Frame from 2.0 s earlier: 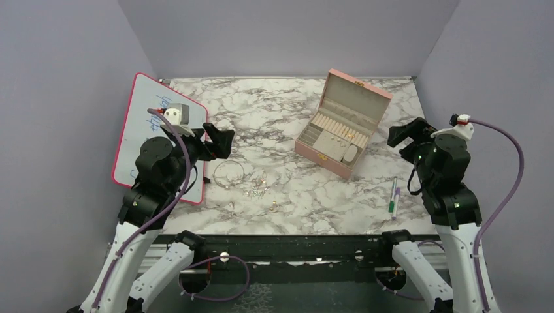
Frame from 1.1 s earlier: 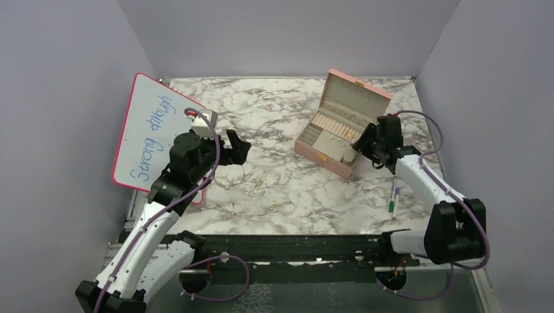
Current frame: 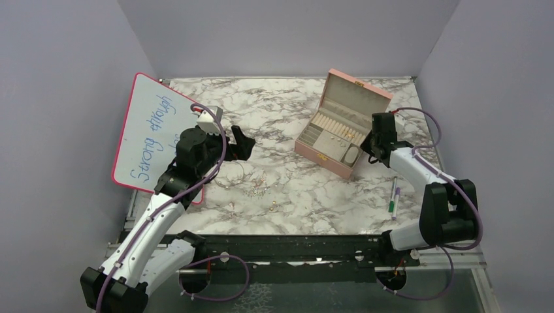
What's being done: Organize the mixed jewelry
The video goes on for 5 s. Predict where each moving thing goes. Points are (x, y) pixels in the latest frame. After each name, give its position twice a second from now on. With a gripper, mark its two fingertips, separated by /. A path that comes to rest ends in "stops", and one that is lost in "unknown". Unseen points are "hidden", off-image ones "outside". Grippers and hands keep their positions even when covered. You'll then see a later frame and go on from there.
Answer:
pink jewelry box: (342, 125) (329, 127) (315, 138) stops
robot's left gripper: (232, 137)/(255, 140) (236, 139)/(258, 141) (238, 141)/(260, 142) (240, 155)/(260, 156) (265, 192)/(277, 193) (272, 201)/(278, 202) (275, 201)/(278, 201) (276, 202)/(276, 202) (277, 200)/(277, 200) (296, 175)/(296, 175) (315, 154)/(315, 154)
robot's right gripper: (366, 145)/(368, 146) (351, 138)/(352, 139) (341, 140)/(345, 140) (348, 126)/(356, 127) (341, 146)/(346, 148) (339, 149)/(344, 150) (340, 150)/(344, 151) (340, 151)/(343, 151) (339, 151)/(343, 152) (328, 156)/(333, 157) (326, 149)/(325, 152)

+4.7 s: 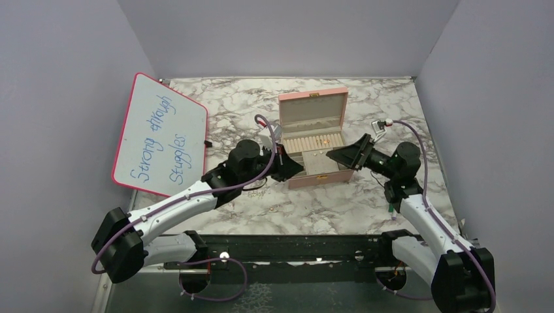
robot's left gripper: (304, 168)/(304, 168) (318, 151)/(318, 151) (320, 147)/(320, 147) stops
robot's right gripper: (328, 153)/(330, 155) (325, 149)/(322, 150) (320, 146)/(318, 147) (321, 143)/(320, 143) (321, 144)/(320, 144) (322, 144)/(319, 147) (322, 136)/(319, 145) (321, 132)/(319, 144) (318, 137)/(317, 144) (318, 136)/(316, 148) (317, 141)/(316, 145)

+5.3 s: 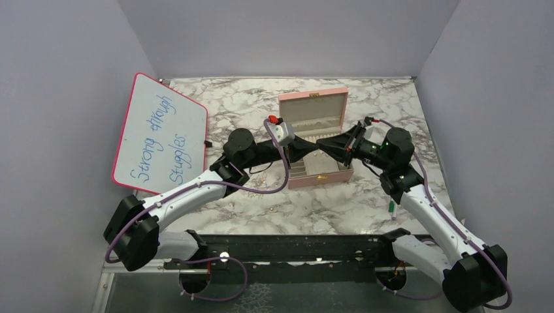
small gold earring: (319, 146) hidden hidden hidden hidden hidden hidden hidden hidden hidden (317, 158)
robot's left gripper: (319, 146)/(319, 146) (306, 132)/(317, 151) (277, 144)/(295, 157) (277, 165)/(296, 170) (274, 171)/(293, 173) (273, 171)/(292, 172) (272, 172)/(291, 173) (272, 172)/(291, 173) (272, 172)/(291, 173) (272, 170)/(291, 171) (265, 173)/(284, 173)
robot's right gripper: (317, 142)/(317, 144) (319, 144)/(319, 145) (318, 156)/(319, 156) (317, 151)/(318, 151) (317, 152)/(318, 152) (317, 153)/(318, 153) (317, 154)/(318, 154) (318, 155)/(319, 155) (317, 157)/(318, 157) (313, 156)/(320, 155) (311, 146)/(319, 145)

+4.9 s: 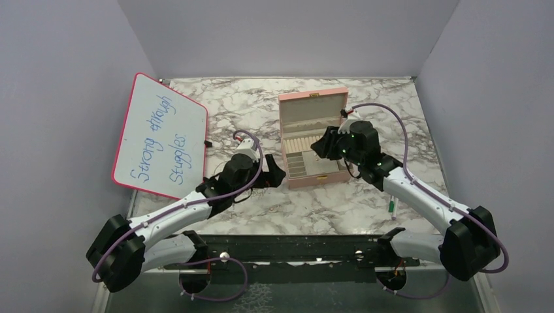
robot's left gripper: (265, 172)/(285, 173) (263, 197)/(277, 198) (266, 209)/(275, 208) (273, 206)/(276, 206) (274, 207)/(279, 207) (274, 208)/(278, 208) (274, 208)/(274, 208) (281, 192)/(281, 192) (292, 166)/(292, 166) (302, 165)/(302, 165) (314, 161)/(314, 161)
robot's right gripper: (312, 146)/(319, 145) (312, 152)/(319, 152) (313, 156)/(320, 157) (314, 157)/(321, 157) (314, 156)/(321, 157) (315, 157)/(321, 157) (315, 156)/(321, 157) (314, 157)/(321, 157) (306, 155)/(312, 158) (326, 146)/(331, 150) (348, 152)/(355, 156)

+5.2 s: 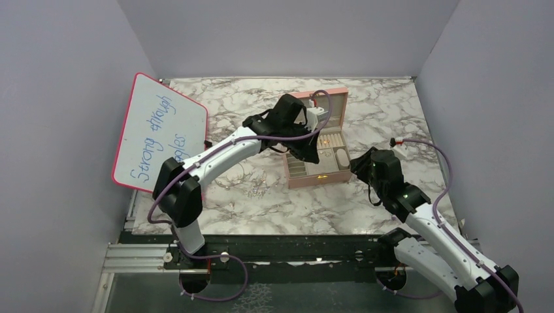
robot's left gripper: (318, 160)/(318, 160) (324, 164)/(324, 164) (323, 161)/(323, 161) (324, 163)/(326, 164) (321, 162)/(328, 163) (315, 155)/(324, 157) (322, 154)/(329, 156) (321, 159)/(324, 160) stops
robot's right gripper: (353, 160)/(360, 165) (356, 161)/(363, 165) (356, 161)/(363, 165) (356, 161)/(363, 165) (353, 158)/(361, 162) (340, 157)/(349, 160) (344, 161)/(353, 165) (344, 162)/(353, 167) (344, 162)/(353, 167) (344, 162)/(353, 167) (339, 161)/(347, 165)

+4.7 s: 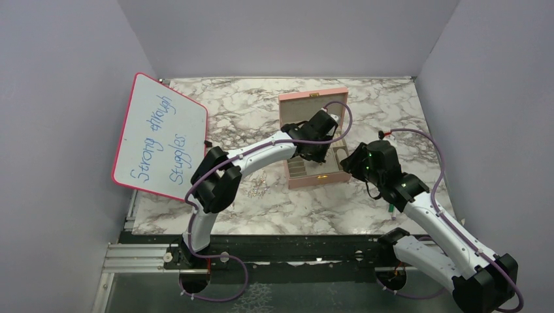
robot's left gripper: (323, 159)/(323, 159) (318, 152)/(318, 152) (318, 139)/(318, 139) (325, 131)/(325, 131) (327, 130)/(327, 130) (328, 130)/(328, 130) (328, 130)/(328, 130) (328, 131)/(328, 131) (311, 131)/(317, 129) (280, 143)/(295, 143) (266, 148)/(284, 152)
robot's right gripper: (343, 162)/(351, 166) (331, 159)/(340, 164) (322, 144)/(326, 153) (327, 133)/(325, 142) (329, 132)/(326, 139) (330, 131)/(327, 136) (329, 133)/(328, 135) (330, 134)/(329, 135) (328, 139)/(328, 140) (332, 145)/(333, 145) (329, 160)/(330, 160)

